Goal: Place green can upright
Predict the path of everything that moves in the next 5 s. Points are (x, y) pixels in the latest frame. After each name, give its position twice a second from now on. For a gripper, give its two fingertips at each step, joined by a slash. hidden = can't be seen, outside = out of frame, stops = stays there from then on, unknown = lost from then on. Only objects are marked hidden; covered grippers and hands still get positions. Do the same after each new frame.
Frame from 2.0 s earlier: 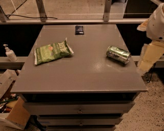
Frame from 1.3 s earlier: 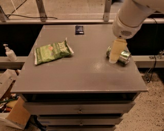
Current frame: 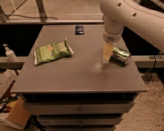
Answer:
green can: (119, 55) (119, 55) (119, 55) (119, 54) (118, 53) (117, 50) (112, 45) (106, 42) (104, 42) (102, 42) (101, 40)
robot gripper: (105, 62)/(110, 40) (108, 60)/(113, 40) (110, 61)/(115, 42) (110, 60)/(115, 44) (110, 57)/(115, 45) (109, 53)/(112, 43) (104, 46)/(106, 36) (99, 42)/(101, 33) (97, 41)/(99, 33) (96, 40)/(98, 32) (96, 39)/(97, 31)

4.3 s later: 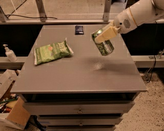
green can: (103, 42) (102, 41) (100, 39) (98, 38) (95, 40) (93, 44) (92, 46) (92, 48) stops
robot gripper: (96, 41)/(98, 32) (96, 39)/(97, 31) (96, 38)/(97, 30) (95, 37)/(96, 29) (92, 39)/(94, 31) (90, 43)/(91, 35) (89, 45)/(91, 37) (89, 47)/(90, 39) (88, 48)/(90, 41) (90, 52)/(94, 40) (96, 58)/(103, 40)

